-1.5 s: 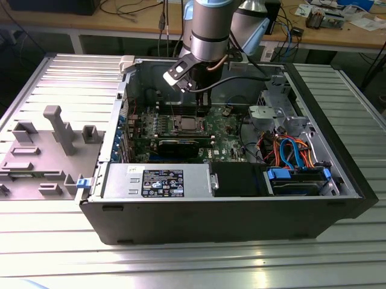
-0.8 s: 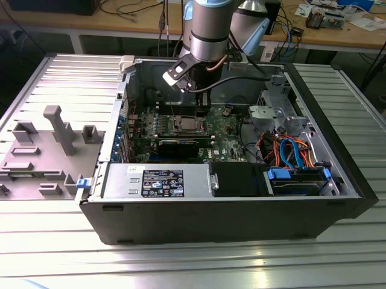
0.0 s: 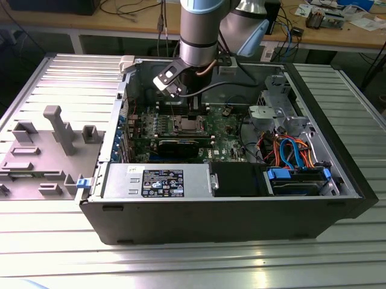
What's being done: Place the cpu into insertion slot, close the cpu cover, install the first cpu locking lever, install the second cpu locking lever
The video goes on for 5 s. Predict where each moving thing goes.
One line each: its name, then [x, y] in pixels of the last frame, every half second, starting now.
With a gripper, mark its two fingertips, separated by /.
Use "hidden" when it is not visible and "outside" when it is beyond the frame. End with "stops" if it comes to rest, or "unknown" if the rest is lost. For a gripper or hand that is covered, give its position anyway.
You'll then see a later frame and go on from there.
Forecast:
gripper: [192, 119]/[192, 119] [190, 120]/[190, 120] [190, 120]/[190, 120] [190, 120]/[190, 120] [188, 120]/[188, 120] [186, 121]/[186, 120] [183, 121]/[183, 121] [180, 122]/[180, 122] [177, 123]/[177, 123] stops

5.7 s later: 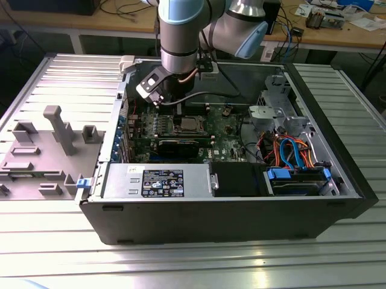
metal cpu locking lever: [180, 126] [182, 127] [185, 129] stops
gripper: [177, 122]/[177, 122] [179, 122]/[179, 122] [185, 122]/[185, 122] [188, 122]/[188, 122] [188, 123]/[188, 123] [188, 123]/[188, 123] [188, 123]/[188, 123] [188, 121]/[188, 121] [188, 118]/[188, 118] [189, 116]/[189, 116] [189, 115]/[189, 115]

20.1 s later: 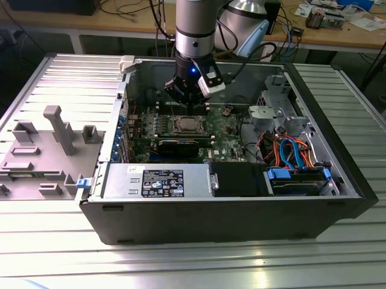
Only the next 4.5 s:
gripper: [190, 114]/[189, 114] [190, 114]/[189, 114] [189, 114]/[188, 114] [186, 114]/[186, 114] [184, 114]/[184, 114] [184, 114]/[184, 114] [184, 114]/[184, 114] [184, 114]/[184, 114] [181, 114]/[181, 114] [176, 113]/[176, 113]

